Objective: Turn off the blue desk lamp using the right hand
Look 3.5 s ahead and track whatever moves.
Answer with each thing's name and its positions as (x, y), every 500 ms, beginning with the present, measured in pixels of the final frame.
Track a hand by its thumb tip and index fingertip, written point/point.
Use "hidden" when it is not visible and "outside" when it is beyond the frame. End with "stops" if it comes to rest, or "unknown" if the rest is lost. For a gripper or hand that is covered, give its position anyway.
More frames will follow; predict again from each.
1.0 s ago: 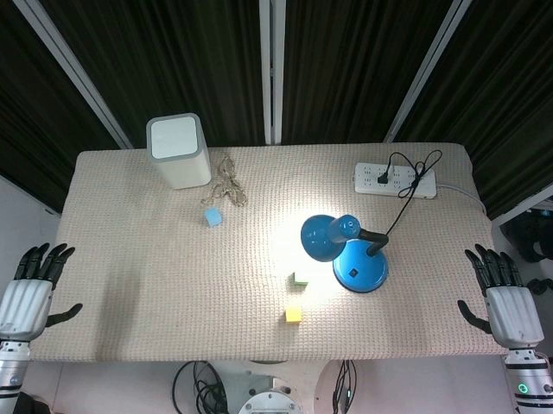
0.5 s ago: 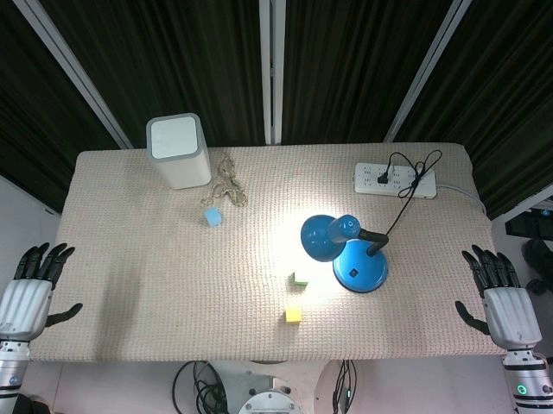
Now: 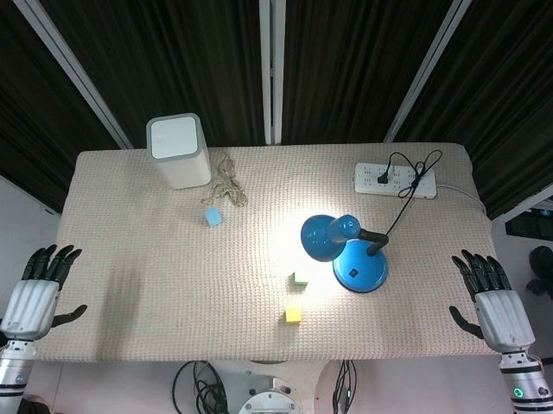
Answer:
left hand: (86, 306)/(81, 250) (84, 308)/(78, 252) (81, 308)/(75, 252) (80, 307)/(73, 251) (80, 307)/(72, 250) stops
right hand: (450, 307)/(453, 257) (428, 317)/(416, 267) (396, 323)/(378, 276) (383, 318)/(363, 273) (380, 317)/(358, 272) (377, 317)/(354, 272) (378, 318)/(353, 272) (385, 316)/(364, 269)

